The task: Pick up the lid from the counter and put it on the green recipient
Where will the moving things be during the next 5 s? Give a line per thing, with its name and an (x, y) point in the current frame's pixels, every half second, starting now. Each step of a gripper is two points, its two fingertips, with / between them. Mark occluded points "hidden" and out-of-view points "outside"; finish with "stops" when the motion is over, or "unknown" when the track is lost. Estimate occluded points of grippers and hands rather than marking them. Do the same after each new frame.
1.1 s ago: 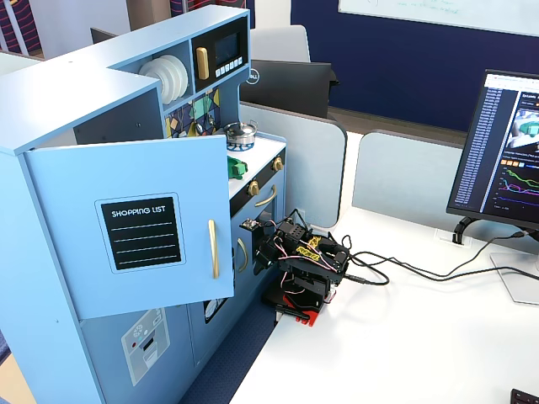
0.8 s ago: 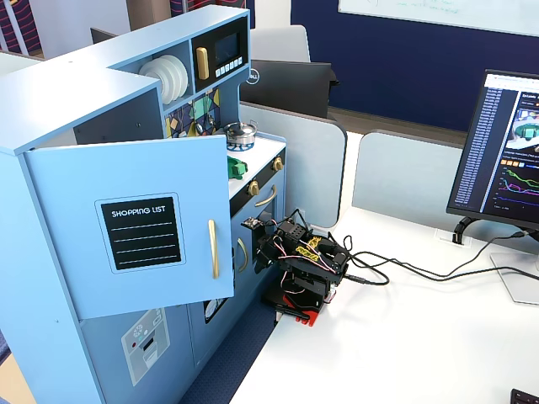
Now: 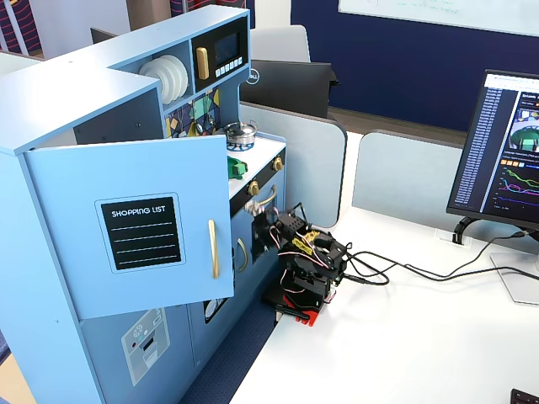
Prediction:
green lid: (233, 167) (233, 167) (233, 167) (233, 167) (233, 166) (231, 163) (227, 150) hidden hidden hidden hidden
black robot gripper: (253, 263)/(256, 260) (248, 193)/(253, 189) (235, 182)/(248, 178) (230, 174)/(246, 169) (223, 171)/(237, 166) (222, 166)/(231, 162) (218, 155)/(226, 151) (214, 158)/(222, 154) (210, 161)/(217, 157) (206, 165)/(213, 161) (203, 169)/(210, 165)

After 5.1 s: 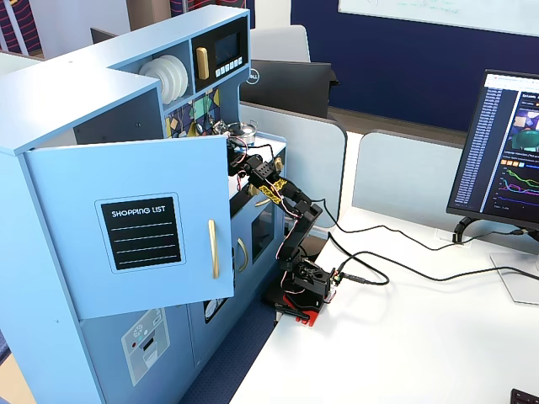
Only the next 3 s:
black robot gripper: (203, 170)/(210, 166) (201, 169)/(213, 162) (202, 163)/(215, 157) (221, 171)/(231, 166) (232, 227)/(237, 222) (252, 267)/(255, 264) (254, 274)/(257, 272)

